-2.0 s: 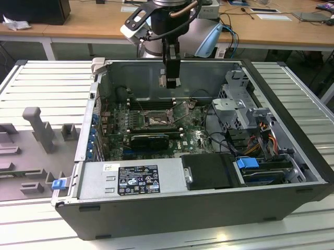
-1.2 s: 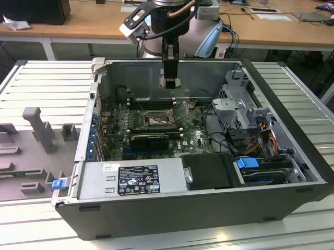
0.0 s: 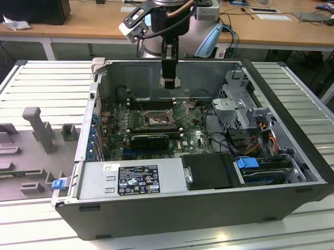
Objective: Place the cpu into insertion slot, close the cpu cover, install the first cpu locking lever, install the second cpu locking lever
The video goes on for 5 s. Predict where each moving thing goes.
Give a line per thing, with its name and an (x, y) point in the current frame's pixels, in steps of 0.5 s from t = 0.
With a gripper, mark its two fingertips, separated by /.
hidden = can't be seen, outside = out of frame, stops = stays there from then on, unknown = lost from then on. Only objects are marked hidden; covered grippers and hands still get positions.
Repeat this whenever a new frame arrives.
square metallic CPU chip: (170, 82) (170, 83) (170, 83) (170, 83) (170, 83) (170, 84) (169, 86) (169, 87) (169, 88) stops
gripper: (170, 89)/(171, 78) (170, 89)/(171, 78) (169, 89)/(172, 78) (169, 89)/(172, 79) (169, 89)/(172, 79) (169, 90)/(171, 80) (169, 92)/(170, 82) (170, 94)/(169, 84) stops

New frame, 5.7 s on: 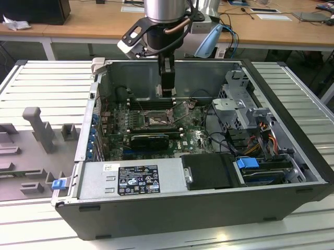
square metallic CPU chip: (166, 91) (166, 93) (165, 95) (165, 96) (165, 98) (165, 99) (164, 100) (164, 101) (164, 103) stops
gripper: (167, 98)/(165, 87) (166, 101)/(165, 90) (166, 102)/(165, 91) (166, 103)/(165, 92) (166, 105)/(165, 94) (166, 106)/(165, 95) (166, 107)/(165, 96) (166, 109)/(164, 98) (165, 110)/(164, 99) (165, 112)/(163, 101) (164, 113)/(163, 102)

